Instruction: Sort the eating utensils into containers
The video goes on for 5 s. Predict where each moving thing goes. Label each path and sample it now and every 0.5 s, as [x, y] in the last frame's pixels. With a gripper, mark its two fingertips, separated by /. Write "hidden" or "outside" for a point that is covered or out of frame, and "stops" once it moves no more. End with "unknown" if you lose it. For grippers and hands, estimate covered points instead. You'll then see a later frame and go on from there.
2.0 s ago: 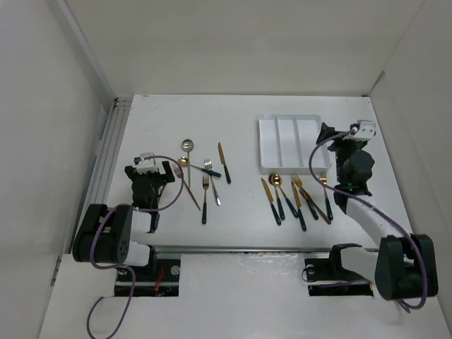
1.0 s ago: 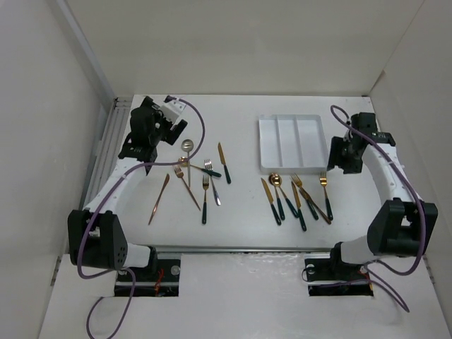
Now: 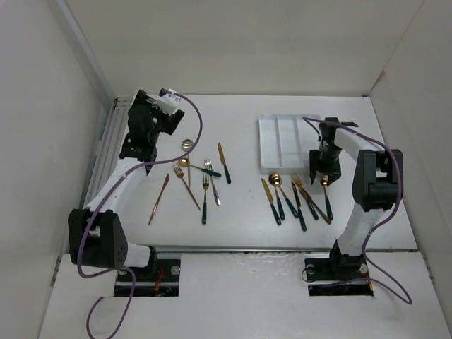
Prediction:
gold fork with green handle: [326, 196] [326, 196] [332, 186] [331, 148] [293, 124] [291, 132] [289, 142] stops
copper knife: [159, 199] [159, 199] [159, 199] [159, 199] [159, 199] [159, 199] [159, 199] [159, 199] [157, 198] [150, 182] [163, 146]
robot's left gripper: [144, 100]/[169, 113] [146, 90]/[173, 102] [136, 94]/[165, 104] [143, 117]/[170, 125] [137, 138]/[163, 138] [142, 162]/[166, 163] [150, 176]/[164, 178] [151, 196]/[163, 200] [157, 200]/[158, 201] [147, 192]/[149, 193] [170, 100]/[171, 100]
robot's right gripper: [313, 184]/[327, 185] [321, 202]/[334, 206] [327, 202]/[327, 202] [340, 145]/[340, 145] [285, 132]/[286, 132] [287, 140]/[288, 140] [286, 142]/[294, 142] [290, 121]/[301, 121] [289, 121]/[301, 121] [291, 117]/[302, 117] [295, 122]/[306, 125]

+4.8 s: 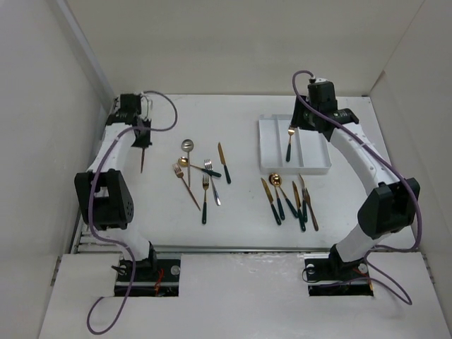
copper knife: [144, 146] [189, 146] [233, 146] [275, 147] stops
dark bronze fork: [311, 209] [311, 209] [311, 209] [311, 209] [311, 209] [311, 209] [312, 209] [314, 208] [315, 171] [302, 140] [286, 139]
robot's left gripper: [145, 146]/[146, 146] [239, 102]/[240, 102] [269, 125]/[270, 125] [268, 142]/[279, 141] [244, 95]/[258, 93] [176, 70]/[191, 65] [153, 55]/[171, 49] [150, 57]/[169, 52] [146, 62]/[164, 55] [136, 85]/[161, 77] [151, 132]/[172, 127]
robot's right gripper: [293, 121]/[304, 123] [303, 124]/[314, 128] [309, 155]/[320, 161] [309, 163]/[321, 170] [312, 185]/[319, 189] [312, 203]/[320, 208] [309, 209]/[318, 215] [313, 212]/[313, 213] [321, 187]/[321, 187] [295, 128]/[295, 128] [288, 135]/[295, 136]

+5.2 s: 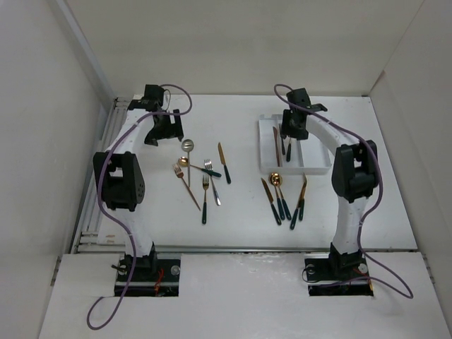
gold fork with green handle: [303, 197] [303, 197] [303, 198] [304, 199] [308, 198] [297, 139] [293, 142] stops
robot's left gripper: [159, 144]/[180, 140] [168, 158]/[190, 155] [166, 128]/[189, 125] [164, 125]/[187, 120] [164, 125]/[186, 120] [156, 111]/[178, 106] [149, 115]/[172, 111] [149, 118]/[172, 114] [152, 125]/[175, 121] [151, 121]/[175, 117] [150, 121]/[174, 117]
robot's right gripper: [285, 137]/[297, 138] [298, 185]/[304, 187] [297, 204]/[303, 207] [303, 206]/[309, 209] [305, 205]/[306, 205] [297, 146]/[299, 146] [288, 143]/[296, 143] [288, 165]/[301, 168] [289, 210]/[297, 214] [293, 212]/[299, 215] [296, 211]/[297, 212]

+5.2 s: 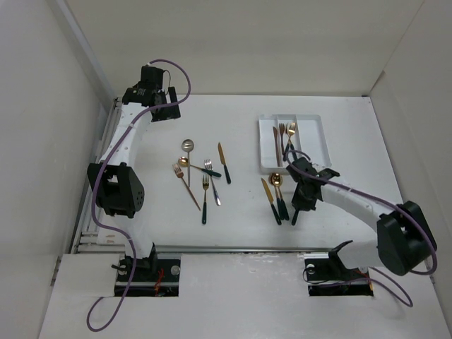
gold knife with green handle: [299, 201] [288, 173] [275, 143] [269, 143] stops
gold spoon with green handle: [282, 198] [282, 198] [282, 198] [282, 198] [282, 198] [284, 198] [286, 198] [286, 198] [295, 172] [310, 133] [310, 142]
robot's left gripper: [150, 121]/[174, 117] [149, 121]/[173, 117] [141, 121]/[165, 116] [137, 123]/[161, 118] [142, 123]/[167, 118] [147, 123]/[172, 119] [147, 123]/[172, 119] [147, 123]/[172, 119] [152, 122]/[176, 120] [159, 120]/[183, 119] [156, 119]/[180, 118]
robot's right gripper: [298, 208]/[299, 208] [295, 162]/[296, 162] [274, 136]/[274, 136] [265, 144]/[276, 143] [283, 202]/[287, 202] [281, 208]/[284, 209] [286, 204]/[291, 205] [287, 207]/[288, 207] [284, 186]/[286, 187] [312, 147]/[313, 147] [310, 140]/[321, 139]

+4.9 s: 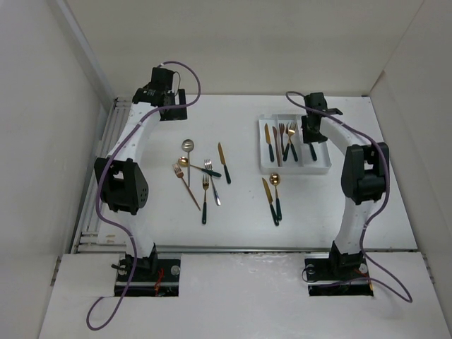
gold spoon with green handle: [277, 196] [277, 196] [277, 196] [277, 196] [277, 196] [295, 123] [307, 136] [306, 142] stops
gold knife with green handle: [270, 202] [270, 202] [267, 203] [258, 205] stops
robot's left gripper: [156, 119]/[180, 118] [153, 118]/[178, 116] [147, 115]/[174, 112] [141, 117]/[168, 114] [140, 117]/[167, 113] [133, 116]/[160, 112] [128, 112]/[155, 107] [130, 114]/[157, 110] [135, 123]/[161, 120] [145, 127]/[171, 125] [137, 128]/[165, 125]
robot's right gripper: [311, 143]/[319, 142] [268, 177]/[281, 176] [273, 202]/[280, 202] [273, 205]/[279, 205] [276, 204]/[278, 204] [295, 133]/[297, 133] [313, 143]/[315, 143] [306, 144]/[314, 142] [269, 143]/[294, 142] [241, 206]/[257, 204] [245, 220]/[261, 220]

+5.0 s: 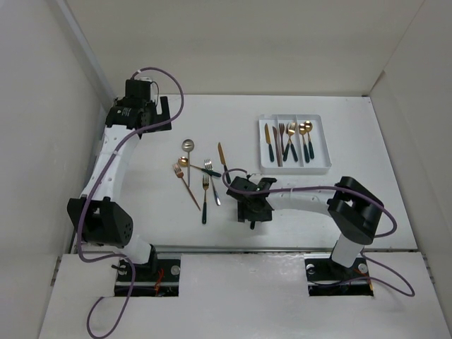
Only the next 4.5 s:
gold knife with green handle: [256, 205] [264, 170] [273, 130] [280, 113] [272, 125] [270, 134] [271, 139] [272, 144] stops
copper fork: [187, 187] [187, 187] [187, 187] [187, 187] [187, 187] [187, 187] [186, 188] [185, 188] [186, 170] [197, 138]
robot's left gripper: [137, 128]/[165, 125] [132, 130]/[161, 127] [135, 137]/[164, 134] [163, 149]/[189, 151] [176, 176]/[199, 177] [178, 191]/[198, 190] [180, 191]/[194, 190] [185, 190]/[187, 190] [176, 176]/[177, 176] [196, 132]/[198, 132]
robot's right gripper: [245, 220]/[261, 220] [253, 216]/[253, 216] [256, 187]/[257, 186] [283, 134]/[284, 134] [276, 140]/[277, 140] [267, 149]/[277, 148] [265, 137]/[281, 136] [272, 130]/[289, 129] [254, 143]/[271, 140] [201, 161]/[217, 154]

